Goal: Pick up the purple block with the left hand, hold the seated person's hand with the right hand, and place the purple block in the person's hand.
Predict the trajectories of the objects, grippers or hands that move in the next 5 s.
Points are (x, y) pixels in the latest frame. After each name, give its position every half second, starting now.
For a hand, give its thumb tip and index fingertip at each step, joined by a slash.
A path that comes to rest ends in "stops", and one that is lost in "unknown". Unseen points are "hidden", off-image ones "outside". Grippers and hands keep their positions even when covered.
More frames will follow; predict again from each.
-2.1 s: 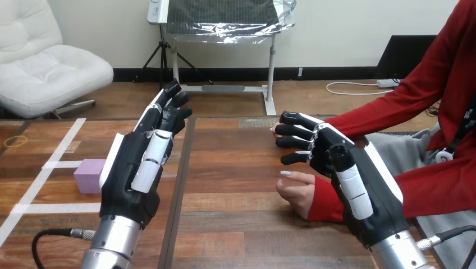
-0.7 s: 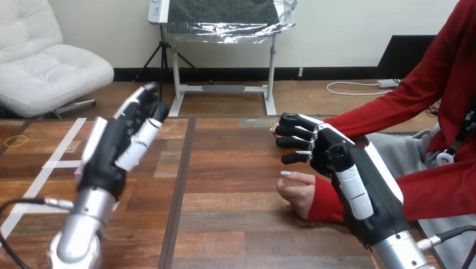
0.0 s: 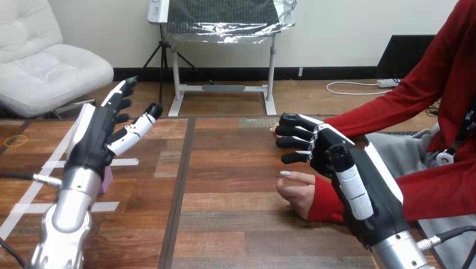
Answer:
left robot hand: (158, 106)/(136, 78) (159, 115)/(133, 83) (158, 119)/(132, 86) (157, 123)/(130, 89) (155, 127)/(129, 92) (141, 137)/(113, 99) (133, 146)/(102, 108) (132, 150)/(100, 114) (133, 153)/(100, 118) (134, 156)/(101, 122) (138, 159)/(105, 128)
right robot hand: (336, 147)/(280, 119) (338, 148)/(280, 119) (340, 149)/(279, 119) (342, 150)/(278, 119) (344, 151)/(277, 120) (345, 152)/(277, 120) (345, 152)/(275, 120) (346, 151)/(275, 119) (347, 149)/(274, 116) stops

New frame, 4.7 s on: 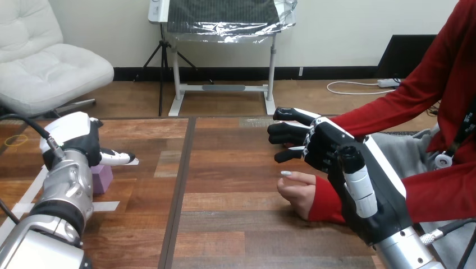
purple block: (93, 176) (93, 176) (93, 176) (91, 176) (90, 176) (89, 176) (89, 176) (90, 178) (95, 184) (101, 189) (103, 190)
left robot hand: (135, 157)/(102, 123) (141, 161)/(106, 132) (147, 167)/(111, 139) (147, 174)/(111, 147) (147, 180)/(110, 154) (144, 181)/(107, 157) (143, 181)/(106, 158) (141, 178)/(106, 157) (140, 177)/(109, 162) (139, 178)/(113, 167) (140, 178)/(114, 166)
right robot hand: (347, 148)/(274, 114) (350, 149)/(273, 113) (353, 150)/(273, 113) (355, 151)/(273, 113) (357, 151)/(273, 113) stops

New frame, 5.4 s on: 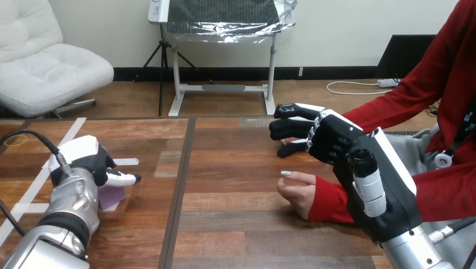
left robot hand: (141, 178)/(115, 165) (141, 185)/(116, 168) (141, 193)/(117, 172) (138, 199)/(118, 172) (132, 204)/(115, 170) (127, 207)/(112, 169) (125, 207)/(111, 169) (125, 207)/(110, 171) (125, 204)/(108, 169) (124, 199)/(104, 166) (123, 196)/(102, 163)

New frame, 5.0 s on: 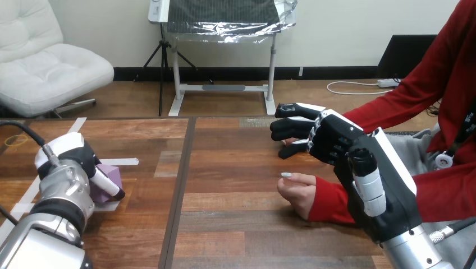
purple block: (103, 183) (106, 180) (110, 165) (128, 140) (142, 137) (155, 159) (169, 182) (180, 184) (182, 162) (181, 149) (178, 139)
left robot hand: (123, 196)/(102, 163) (125, 192)/(103, 161) (133, 176)/(107, 146) (151, 149)/(123, 122) (166, 144)/(137, 116) (178, 166)/(149, 137) (191, 189)/(165, 161) (202, 192)/(180, 163) (206, 170)/(185, 141) (205, 157)/(185, 127) (205, 148)/(184, 117)
right robot hand: (359, 151)/(275, 112) (358, 150)/(275, 112) (350, 152)/(275, 113) (334, 155)/(286, 117) (313, 178)/(292, 137) (325, 188)/(308, 155) (331, 196)/(323, 165) (335, 194)/(332, 158) (341, 180)/(342, 138) (341, 164)/(343, 118) (340, 149)/(343, 98)

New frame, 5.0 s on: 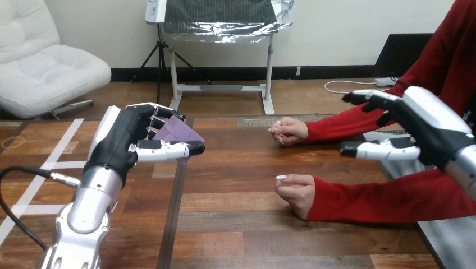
purple block: (178, 139) (178, 137) (175, 134) (172, 130) (169, 126) stops
left robot hand: (205, 148)/(184, 117) (203, 146)/(182, 116) (200, 142)/(179, 112) (198, 138)/(175, 108) (195, 134)/(172, 103) stops
right robot hand: (340, 149)/(343, 98) (326, 175)/(329, 122) (331, 191)/(330, 136) (335, 208)/(330, 150) (340, 225)/(331, 164) (343, 228)/(334, 170) (347, 231)/(338, 176) (347, 225)/(337, 173) (342, 220)/(337, 173) (337, 217)/(339, 172) (334, 215)/(340, 171)
human hand on the left: (276, 177)/(277, 190) (277, 177)/(278, 190) (277, 178)/(278, 191) (276, 179)/(277, 191) (276, 181)/(277, 192) (274, 181)/(276, 192) (273, 182)/(274, 193) (272, 183)/(273, 194) (269, 186)/(272, 196) (266, 188)/(270, 198) (264, 189)/(269, 199)

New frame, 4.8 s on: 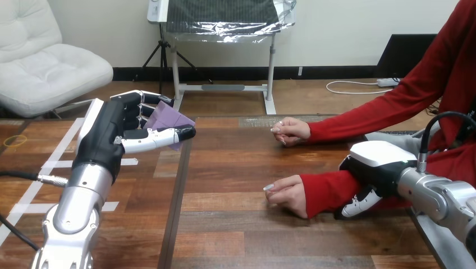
purple block: (170, 126) (170, 126) (170, 126) (170, 126) (169, 126) (169, 126) (168, 126) (167, 124) (163, 120) (164, 117) (173, 118)
left robot hand: (196, 132)/(173, 103) (196, 132)/(173, 103) (196, 132)/(173, 103) (196, 132)/(173, 103) (195, 132)/(173, 103) (195, 132)/(172, 103) (194, 132)/(172, 103) (193, 130)/(170, 101) (189, 126)/(166, 97) (190, 122)/(167, 94) (197, 122)/(175, 95)
right robot hand: (335, 215)/(340, 171) (332, 214)/(341, 171) (329, 213)/(341, 172) (329, 213)/(340, 172) (328, 212)/(339, 170) (327, 205)/(339, 163) (326, 197)/(338, 156) (323, 188)/(336, 146) (316, 175)/(332, 132) (313, 169)/(329, 124) (311, 168)/(327, 123)
human hand on the left: (264, 189)/(269, 199) (264, 189)/(269, 199) (264, 187)/(269, 198) (263, 186)/(268, 197) (262, 184)/(266, 195) (260, 177)/(262, 189) (258, 171)/(258, 184) (256, 154)/(250, 176) (252, 123)/(235, 165) (248, 107)/(227, 159) (245, 105)/(223, 157)

